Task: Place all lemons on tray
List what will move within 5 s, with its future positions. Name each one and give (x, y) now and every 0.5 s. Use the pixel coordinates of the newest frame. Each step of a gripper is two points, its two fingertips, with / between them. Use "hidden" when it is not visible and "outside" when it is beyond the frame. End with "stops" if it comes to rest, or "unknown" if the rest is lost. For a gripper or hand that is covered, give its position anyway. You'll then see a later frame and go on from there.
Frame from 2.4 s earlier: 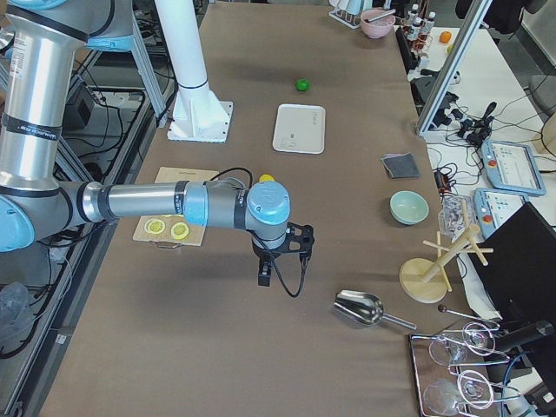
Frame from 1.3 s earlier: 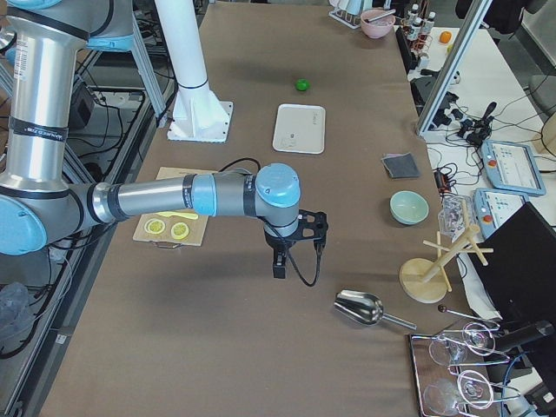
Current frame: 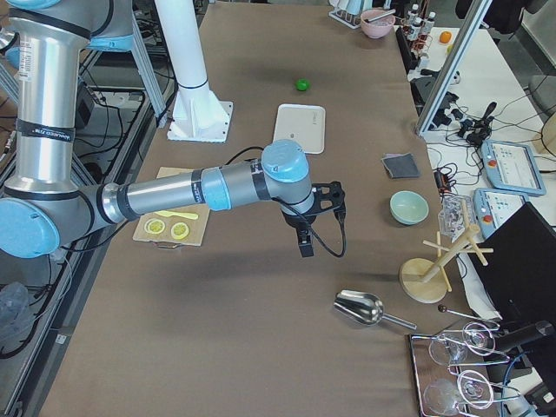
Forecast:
green lemon: (302, 85) (302, 85) (302, 85) (302, 85) (303, 87) (304, 90) (306, 96) (307, 102) stops
left gripper: (308, 257)/(305, 247) (306, 245)/(304, 235) (304, 233)/(303, 223) (302, 222)/(301, 213) (302, 223)/(301, 213) (302, 224)/(301, 214) (299, 220)/(298, 210) (293, 211)/(292, 202) (286, 203)/(285, 194) (270, 195)/(275, 189) (255, 188)/(264, 184)
right gripper: outside outside outside (303, 83)/(303, 79) (300, 92)/(301, 86) (301, 95)/(302, 89) (303, 98)/(304, 92) (307, 101)/(307, 96) (311, 101)/(311, 96) (320, 89)/(321, 85) (329, 77)/(330, 73)

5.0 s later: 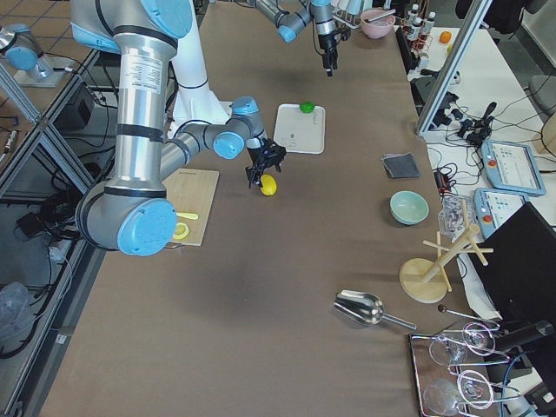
yellow lemon: (268, 184) (270, 176) (273, 168) (277, 159) (289, 137) (298, 130) (299, 133) (292, 138) stops
left gripper: (254, 188)/(263, 183) (258, 180)/(269, 174) (263, 173)/(275, 165) (269, 163)/(282, 155) (280, 141)/(292, 132) (289, 130)/(294, 122) (302, 140)/(303, 132) (320, 163)/(322, 156) (326, 208)/(328, 200) (319, 273)/(322, 263) (303, 304)/(305, 294)

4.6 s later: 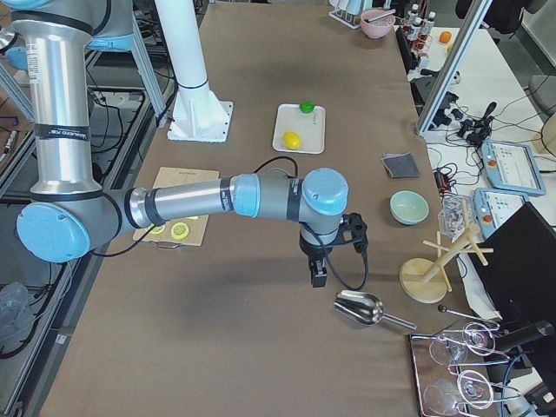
left gripper: (318, 288)/(321, 277) (298, 309)/(301, 299) (278, 331)/(281, 320) (288, 323)/(291, 313) (288, 322)/(291, 312) (289, 321)/(291, 311) (290, 320)/(292, 310) stops

